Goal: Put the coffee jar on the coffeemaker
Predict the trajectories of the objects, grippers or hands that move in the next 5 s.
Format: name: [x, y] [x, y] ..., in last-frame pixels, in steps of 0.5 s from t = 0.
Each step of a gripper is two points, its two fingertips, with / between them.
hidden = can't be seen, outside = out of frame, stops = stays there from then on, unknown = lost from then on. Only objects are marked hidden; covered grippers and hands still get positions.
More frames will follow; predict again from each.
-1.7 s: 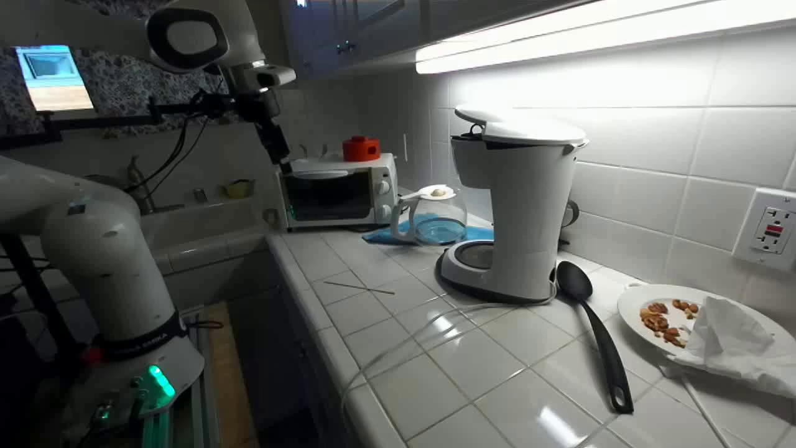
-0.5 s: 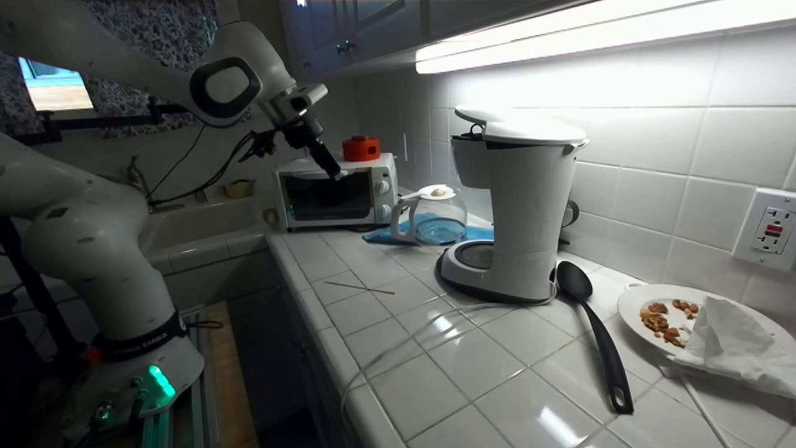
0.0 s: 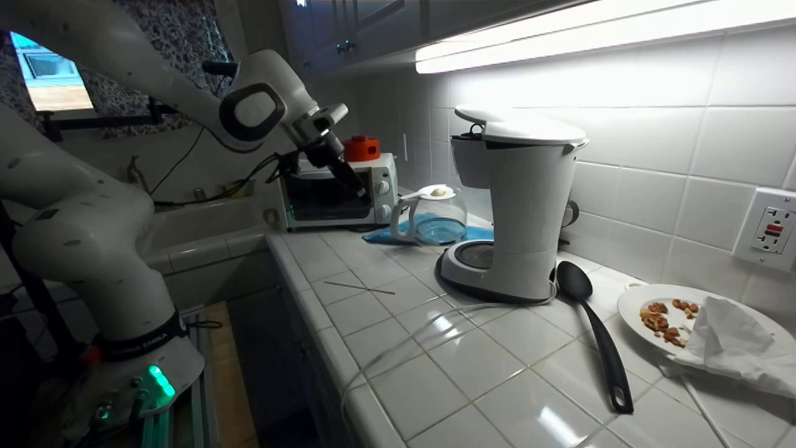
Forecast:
gripper: [368, 202]/[359, 196] [374, 203]/[363, 195] [382, 214]/[370, 203] [390, 210]/[377, 201] [407, 199]/[393, 190] [413, 200]/[399, 192] [408, 204]/[400, 199] [406, 207]/[401, 204] [406, 204]/[402, 201] [410, 187]/[407, 185] [412, 189]/[411, 187]

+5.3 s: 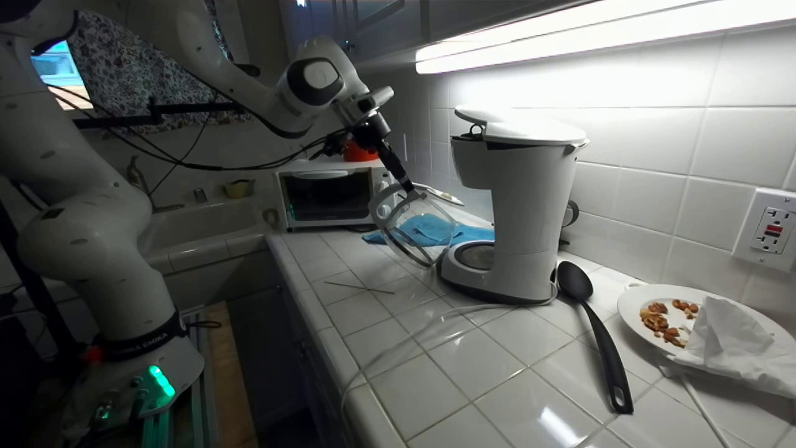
gripper: [411, 190]/[410, 188] [407, 189]/[406, 187] [401, 190]/[400, 188] [388, 205]/[388, 202] [379, 216]/[379, 212] [372, 224]/[371, 215] [369, 228]/[368, 223] [371, 229]/[369, 226] [374, 228]/[369, 223] [379, 231]/[377, 229] [380, 231]/[378, 230]

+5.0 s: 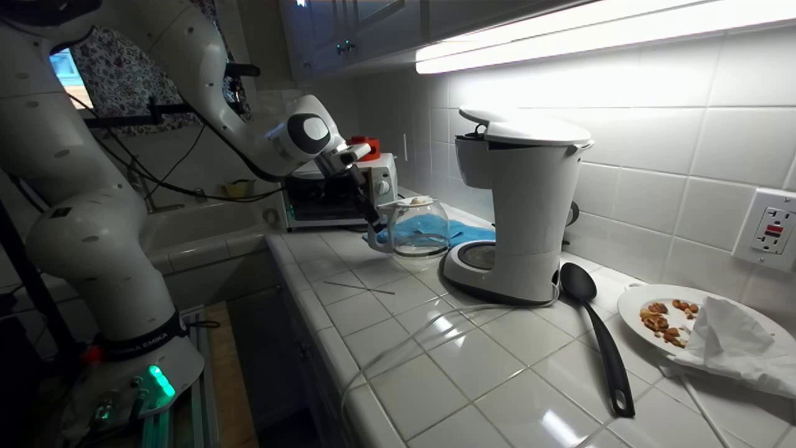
gripper: [380, 231]/[378, 230] [384, 222]/[381, 221] [385, 217]/[383, 215] [382, 229]/[380, 226] [383, 233]/[381, 230] [386, 232]/[380, 223] [387, 234]/[382, 227] [386, 233]/[384, 230] [389, 230]/[389, 230] [393, 223]/[393, 223] [394, 220]/[394, 220]

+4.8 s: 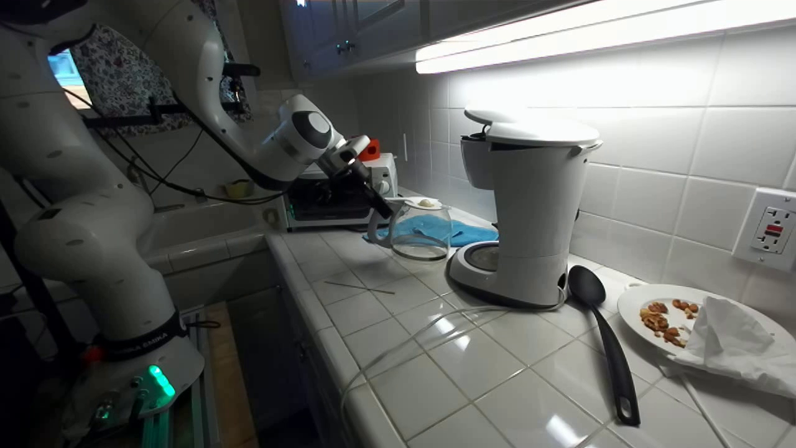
gripper: [393, 221]/[393, 221] [396, 217]/[396, 217] [395, 213]/[395, 213] [394, 210]/[394, 210] [393, 210]/[393, 210] [389, 221]/[389, 221] [383, 234]/[383, 234] [381, 238]/[381, 235] [377, 236]/[378, 231] [373, 238]/[373, 232] [375, 239]/[375, 236]

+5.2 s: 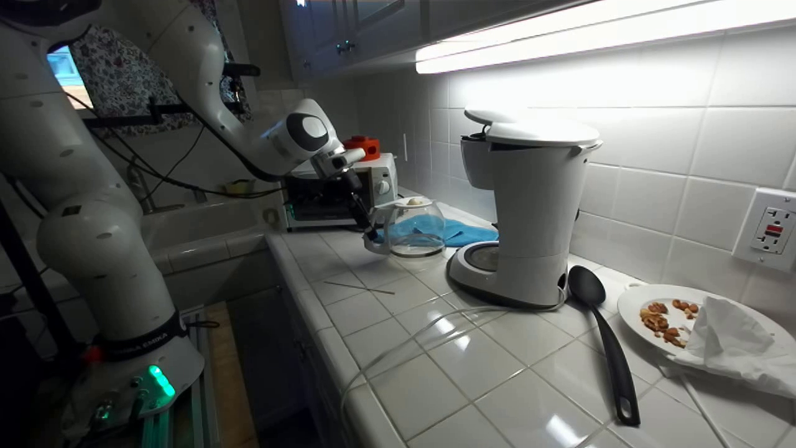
gripper: [375, 238]/[375, 236] [375, 233]/[376, 231] [377, 229]/[378, 227] [375, 235]/[376, 233] [374, 243]/[375, 240] [372, 244]/[374, 238] [376, 236]/[377, 226] [384, 223]/[384, 213] [387, 221]/[387, 215] stops

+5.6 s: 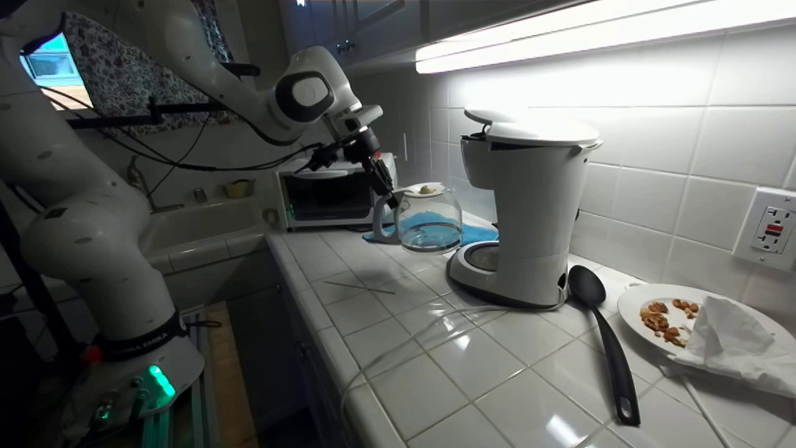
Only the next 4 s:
glass coffee carafe with white handle: [422, 218] [429, 219] [435, 220] [439, 222] [445, 223] [451, 226] [459, 228] [467, 229] [471, 229]
gripper: [395, 206]/[396, 202] [401, 205]/[402, 200] [407, 204]/[409, 199] [411, 203]/[414, 198] [416, 207]/[418, 201] [423, 209]/[425, 204] [432, 209]/[434, 204] [440, 208]/[442, 203] [447, 208]/[449, 203]

